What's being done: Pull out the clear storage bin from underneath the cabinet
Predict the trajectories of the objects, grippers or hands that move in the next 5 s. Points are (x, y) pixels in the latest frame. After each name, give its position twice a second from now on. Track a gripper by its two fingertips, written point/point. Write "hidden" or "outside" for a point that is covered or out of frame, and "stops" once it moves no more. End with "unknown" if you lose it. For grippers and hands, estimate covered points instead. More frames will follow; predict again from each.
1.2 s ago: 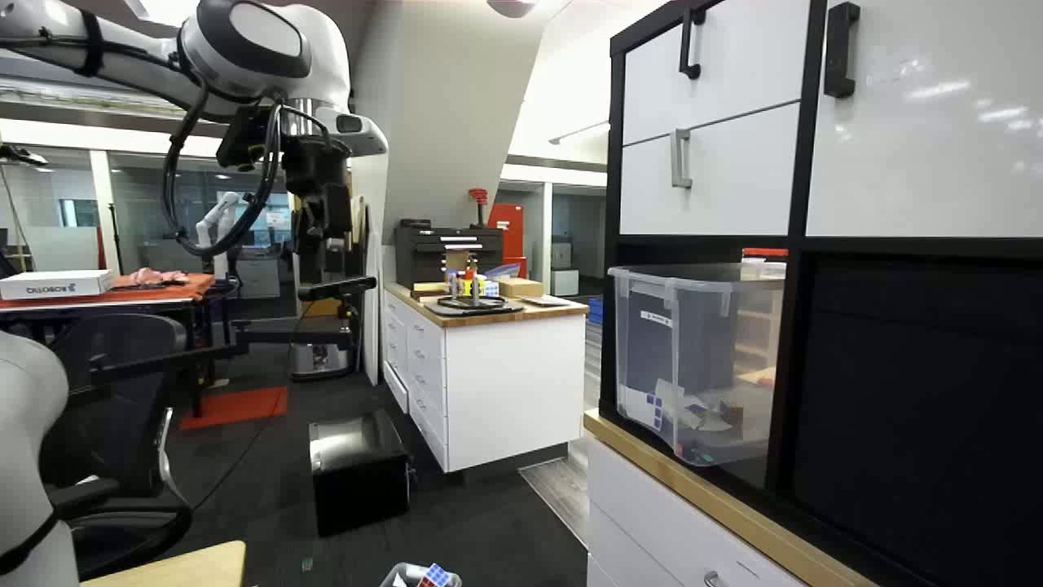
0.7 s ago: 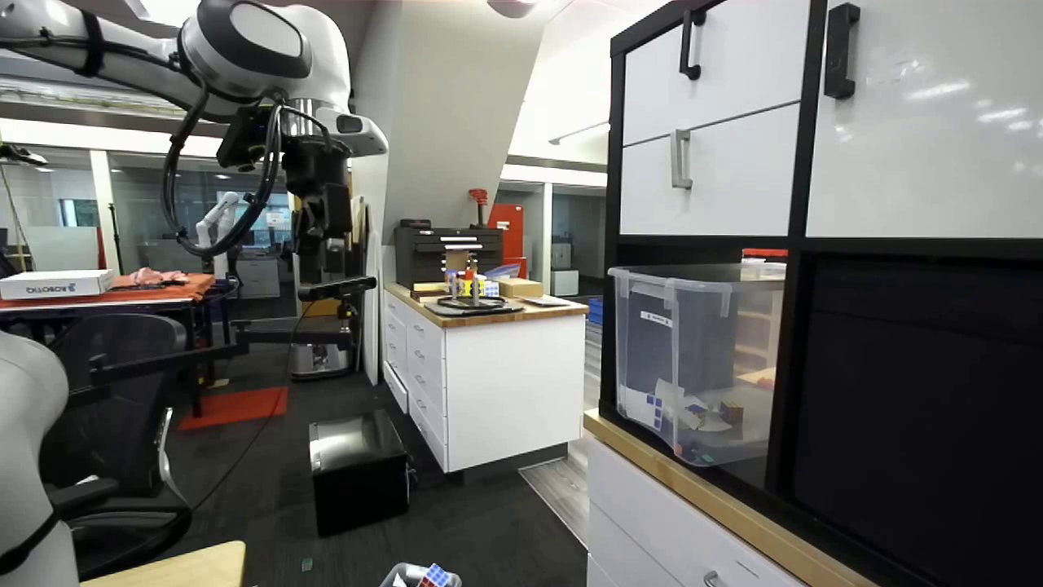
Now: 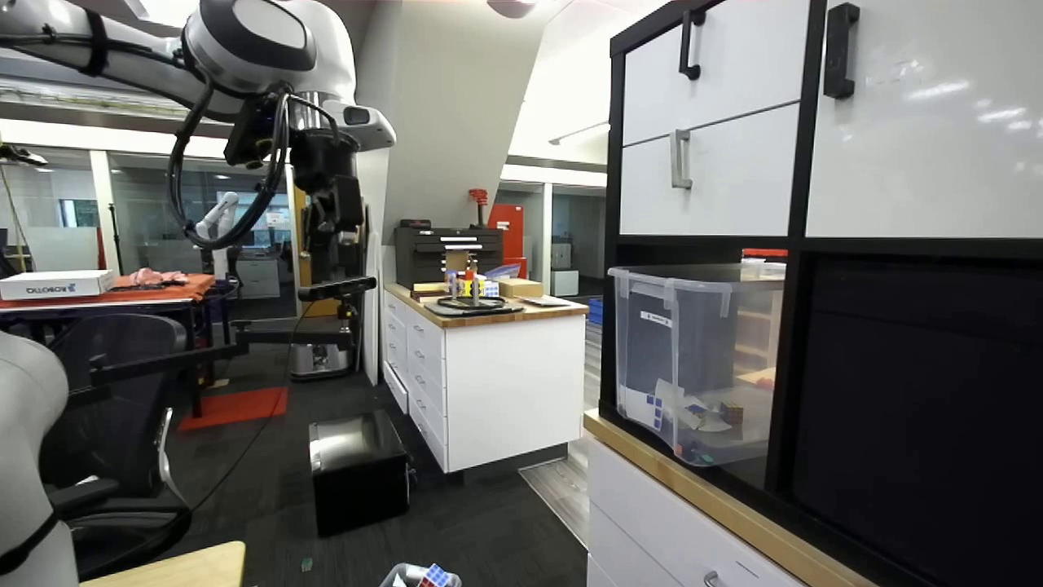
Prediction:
gripper: (349, 265)/(325, 278) (421, 272)/(391, 287) (500, 290)/(462, 304) (558, 293)/(514, 305) (580, 284)/(533, 297) (580, 287)/(534, 300) (608, 291)/(561, 310) (640, 285)/(592, 306) (677, 264)/(627, 290) (696, 276)/(644, 303) (698, 292)/(662, 311)

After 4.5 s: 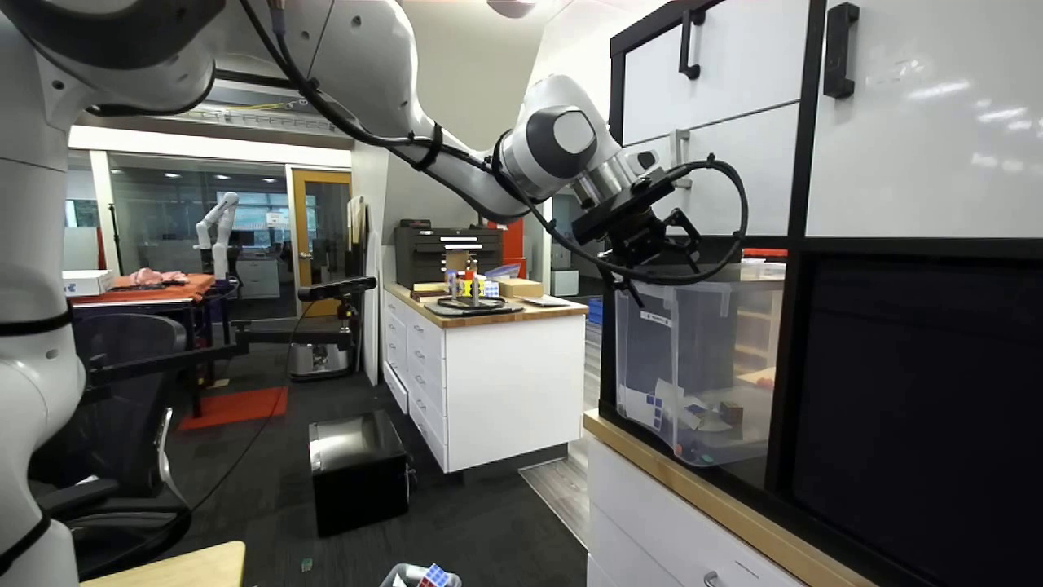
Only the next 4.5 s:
clear plastic storage bin: (709, 362) (709, 362) (709, 362) (701, 364) (691, 366) (682, 368) (673, 370) stops
gripper: (697, 277)/(645, 304) (697, 293)/(663, 311) (688, 298)/(666, 310) (675, 296)/(656, 307) (654, 295)/(636, 306) (630, 309)/(612, 316) (621, 307)/(598, 315) (634, 283)/(583, 301) (627, 241)/(569, 265) (612, 213)/(554, 235)

